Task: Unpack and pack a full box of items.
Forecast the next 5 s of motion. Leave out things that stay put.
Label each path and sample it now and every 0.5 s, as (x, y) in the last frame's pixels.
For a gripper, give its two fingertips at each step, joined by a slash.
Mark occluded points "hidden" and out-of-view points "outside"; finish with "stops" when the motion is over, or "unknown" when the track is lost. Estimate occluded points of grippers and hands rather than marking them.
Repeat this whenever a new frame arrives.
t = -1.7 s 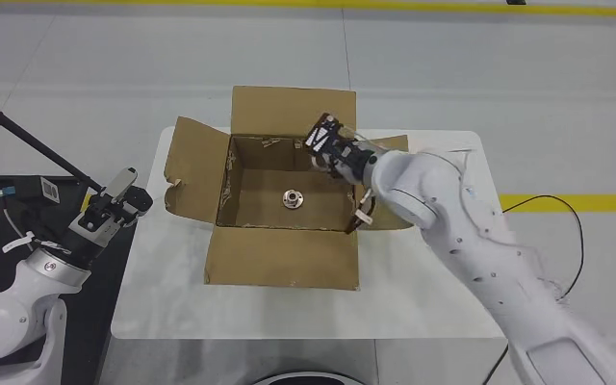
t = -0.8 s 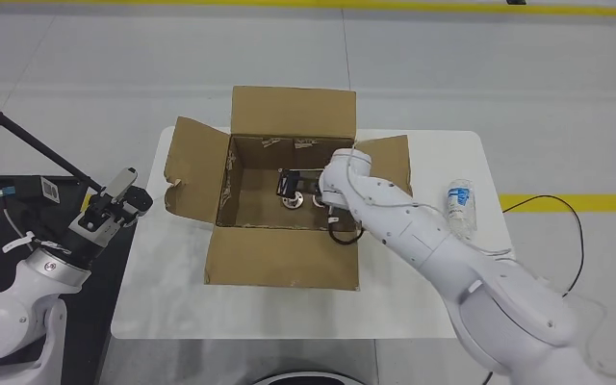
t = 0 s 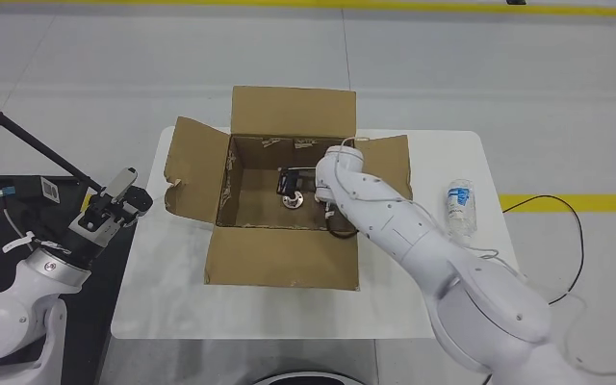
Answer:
plastic water bottle with blue label: (461, 209) (461, 209) (461, 209) (461, 209) (461, 208) (461, 207) (459, 195) (456, 180) (453, 166) (387, 134) (320, 151)
robot's right gripper: (320, 198)/(324, 181) (306, 193)/(311, 167) (350, 189)/(388, 133) (443, 180)/(501, 158) (442, 199)/(491, 189) (439, 206)/(486, 199) (438, 211)/(481, 206) (442, 206)/(471, 202) (434, 171)/(466, 158) (362, 142)/(398, 115) (292, 156)/(319, 123)

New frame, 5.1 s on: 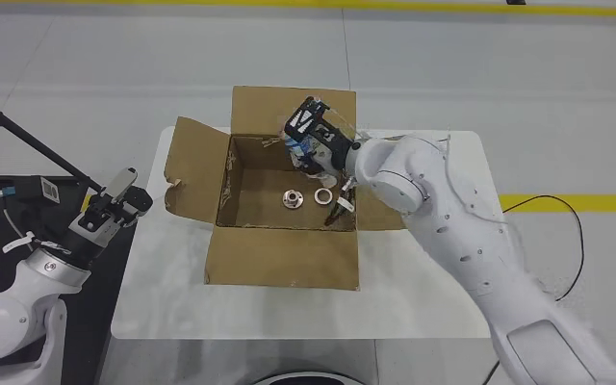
plastic water bottle with blue label: (307, 154) (296, 181) (297, 190) stops
robot's left gripper: (141, 193)/(129, 170) (141, 193)/(129, 170) (141, 193)/(129, 170) (141, 193)/(129, 170) (137, 191)/(123, 168) (132, 191)/(120, 166) (154, 198)/(155, 173) (175, 203)/(182, 181) (185, 204)/(195, 186) (209, 204)/(227, 191) (225, 202)/(247, 187)
robot's right gripper: (285, 161)/(311, 129) (279, 190)/(300, 163) (280, 199)/(300, 174) (280, 199)/(300, 174) (281, 199)/(303, 172) (275, 205)/(304, 166) (267, 199)/(299, 151) (300, 208)/(332, 149) (302, 205)/(335, 148) (386, 182)/(391, 141) (434, 178)/(426, 159)

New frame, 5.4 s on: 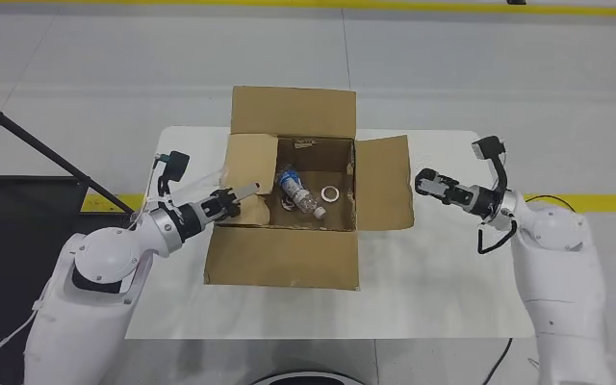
brown cardboard box: (295, 188) (293, 188) (289, 188) (289, 188) (289, 187) (289, 187) (290, 174) (290, 174) (290, 174) (289, 176) (288, 181)
robot's left gripper: (232, 201)/(257, 184) (232, 202)/(257, 183) (211, 194)/(226, 174) (187, 240)/(193, 223) (208, 260)/(215, 249) (211, 258)/(208, 247) (213, 242)/(197, 230) (214, 209)/(206, 192) (219, 195)/(226, 176) (222, 193)/(234, 172) (222, 190)/(237, 170)
robot's right gripper: (421, 183)/(417, 177) (390, 197)/(389, 179) (345, 217)/(345, 186) (317, 218)/(325, 184) (308, 214)/(322, 182) (314, 198)/(322, 163) (328, 183)/(332, 149) (350, 115)/(357, 114) (344, 88)/(365, 106) (333, 97)/(353, 118) (342, 86)/(349, 111)

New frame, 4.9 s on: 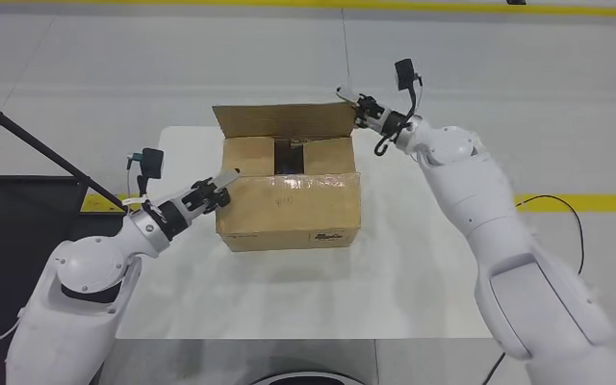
brown cardboard box: (288, 179) (288, 189) stops
clear packing tape strip: (181, 192) (181, 192) (181, 192) (181, 192) (181, 192) (181, 192) (181, 192) (181, 192) (181, 192) (179, 192) (158, 185)
robot's left gripper: (222, 190)/(236, 170) (223, 189)/(240, 169) (228, 184)/(249, 163) (231, 181)/(254, 161) (232, 180)/(256, 160) (227, 175)/(249, 153) (181, 174)/(184, 141) (183, 180)/(188, 149) (194, 213)/(178, 178) (198, 197)/(175, 157) (176, 183)/(145, 145)
robot's right gripper: (338, 88)/(349, 113) (353, 91)/(346, 118) (346, 113)/(343, 142) (339, 120)/(339, 148) (332, 129)/(330, 159) (328, 144)/(333, 175) stops

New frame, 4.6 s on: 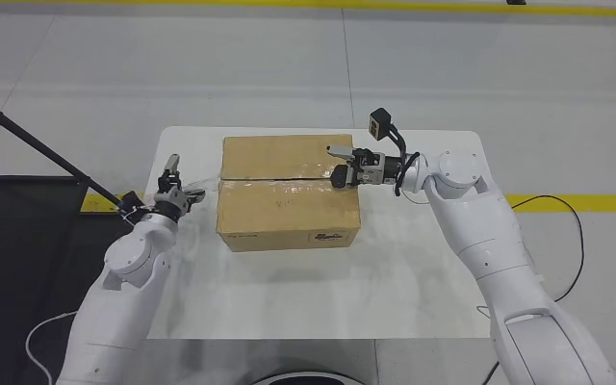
clear packing tape strip: (179, 192) (153, 184) (130, 174) (117, 158) (126, 144) (171, 140) (206, 144) (234, 154) (262, 164) (269, 166) (269, 167)
robot's left gripper: (198, 194)/(173, 154) (171, 180)/(138, 144) (148, 174)/(112, 140) (141, 160)/(101, 128) (150, 145)/(117, 113) (172, 135)/(146, 102) (212, 137)/(202, 107) (244, 139)/(247, 111) (244, 133)/(238, 99) (185, 148)/(162, 111) (177, 166)/(152, 134)
robot's right gripper: (329, 146)/(333, 178) (327, 141)/(331, 174) (322, 141)/(330, 176) (332, 134)/(332, 168) (353, 133)/(343, 165) (363, 131)/(350, 163) (365, 133)/(350, 164) (378, 133)/(359, 164) (377, 136)/(361, 159) (346, 135)/(363, 138) (303, 141)/(346, 123)

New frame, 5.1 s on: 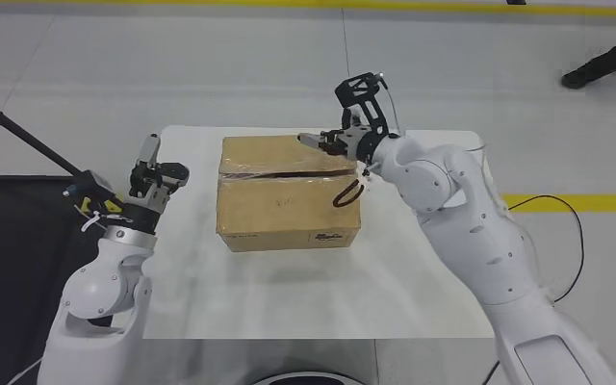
clear packing tape strip: (269, 167) (269, 167) (269, 167) (269, 167) (269, 167) (269, 167) (271, 166) (273, 165) (273, 162) (273, 156) (272, 152)
robot's left gripper: (177, 168)/(151, 136) (171, 177)/(140, 145) (169, 178)/(137, 146) (168, 175)/(137, 143) (168, 173)/(137, 141) (168, 172)/(137, 139) (167, 170)/(134, 137) (186, 161)/(154, 125) (208, 161)/(187, 124) (216, 165)/(199, 128) (228, 166)/(213, 128)
robot's right gripper: (298, 139)/(346, 118) (296, 145)/(349, 118) (294, 156)/(342, 117) (297, 153)/(321, 130) (292, 163)/(318, 134) (300, 154)/(312, 142) (302, 141)/(302, 141) (299, 133)/(300, 132) (297, 138)/(298, 138) (286, 126)/(286, 126) (280, 127)/(281, 126)

